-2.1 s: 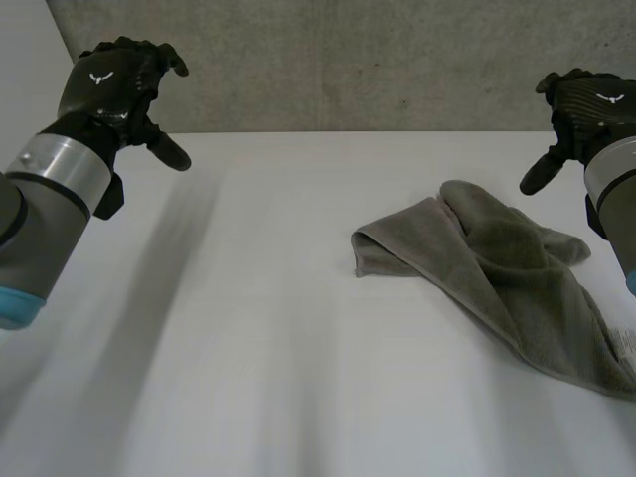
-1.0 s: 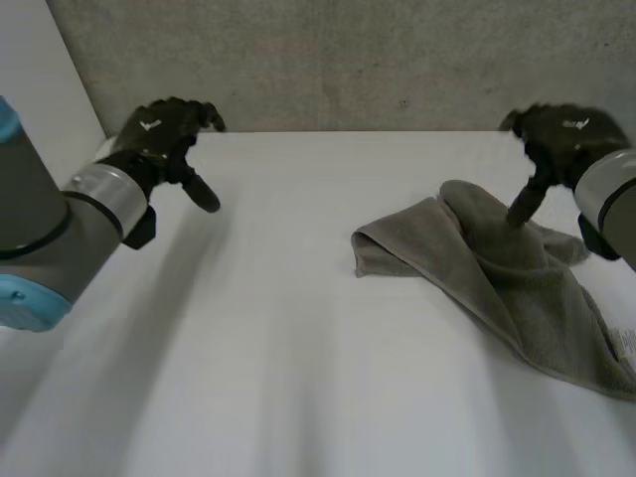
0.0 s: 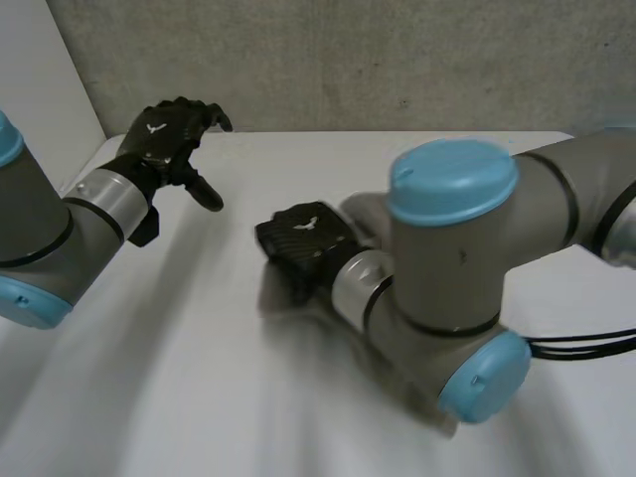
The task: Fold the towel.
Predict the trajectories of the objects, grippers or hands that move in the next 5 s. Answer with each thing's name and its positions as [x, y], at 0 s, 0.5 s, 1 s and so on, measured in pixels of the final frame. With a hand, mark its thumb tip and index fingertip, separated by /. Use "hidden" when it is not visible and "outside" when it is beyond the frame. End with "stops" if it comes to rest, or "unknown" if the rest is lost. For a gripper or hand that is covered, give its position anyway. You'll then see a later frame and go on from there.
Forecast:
gray towel: [366, 298] [355, 322] [355, 322] [359, 314] [325, 266] [304, 260] [308, 298] [318, 299] [312, 296] [320, 294] [326, 296]
left robot hand: [217, 206]/[229, 129] [214, 220]/[229, 144] [211, 333]/[248, 262] [219, 321]/[248, 279] [230, 207]/[251, 178] [231, 200]/[253, 153] [233, 285]/[254, 214] [189, 339]/[215, 276] [179, 318]/[191, 310] [167, 342]/[185, 308] [160, 362]/[179, 320]
right robot hand: [297, 298]/[264, 250] [391, 334]/[352, 253] [391, 382]/[356, 309] [398, 368]/[367, 317] [432, 260]/[407, 229] [456, 234]/[429, 200] [466, 293]/[431, 241] [436, 336]/[420, 295] [447, 287]/[431, 258] [481, 276]/[467, 254] [499, 273]/[483, 250]

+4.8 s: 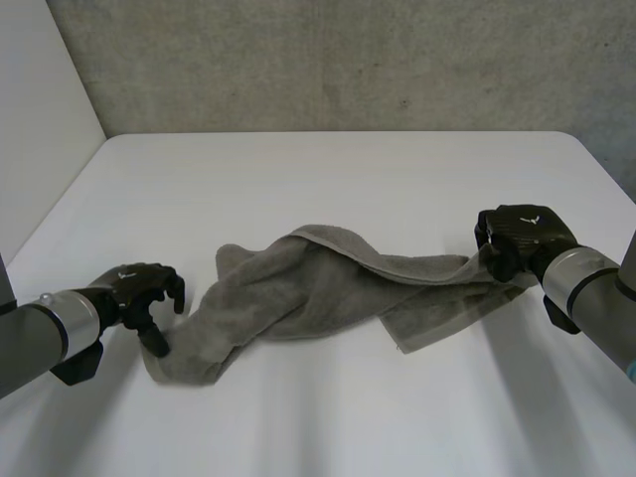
gray towel: [326, 294] [327, 299] [332, 297] [332, 296] [345, 291] [341, 213] [332, 90] [323, 230] [341, 220] [341, 207] [345, 180]
left robot hand: [161, 352]/[179, 311] [159, 377]/[180, 334] [149, 300]/[164, 291] [198, 334]/[221, 273] [197, 293]/[206, 278] [144, 154]/[159, 134] outside [168, 256]/[178, 242] [165, 253]/[176, 238] [137, 182]/[150, 163] [149, 137]/[162, 121]
right robot hand: [498, 272]/[483, 249] [500, 274]/[484, 251] [504, 258]/[489, 235] [500, 264]/[483, 241] [511, 253]/[493, 230] [527, 137]/[504, 118] outside [487, 251]/[469, 227] [530, 226]/[516, 201] [562, 167]/[544, 142] [538, 137]/[517, 111]

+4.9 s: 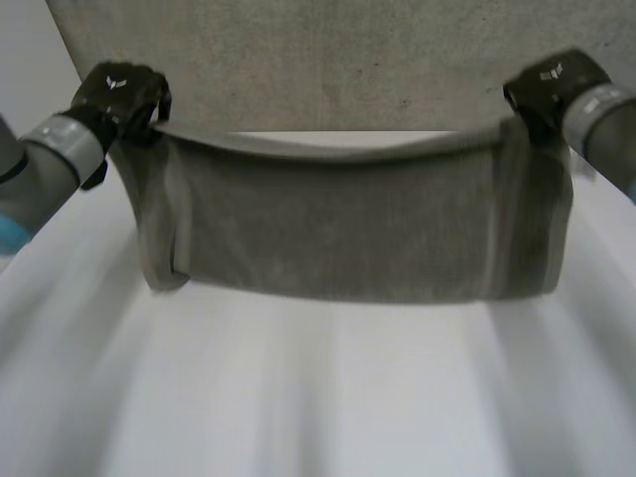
gray towel: [344, 219] [348, 25] [318, 196] [364, 229] [352, 237] [350, 250] [350, 250] [351, 250] [375, 251] [397, 252] [369, 255]
left robot hand: [149, 137]/[162, 121] outside [191, 212]/[203, 193] [147, 194]/[161, 176] [185, 207]/[198, 189] [185, 246]/[202, 189] [178, 256]/[204, 207] [178, 270]/[202, 220] [174, 279]/[185, 218] [152, 272]/[168, 210] [158, 266]/[182, 203]
right robot hand: [538, 137]/[517, 111] outside [475, 209]/[456, 184] [590, 189]/[568, 164] [517, 193]/[501, 169] [513, 238]/[490, 168] [533, 260]/[512, 212] [547, 274]/[526, 238] [582, 261]/[563, 225] [529, 226]/[511, 190] [350, 214]/[326, 172]

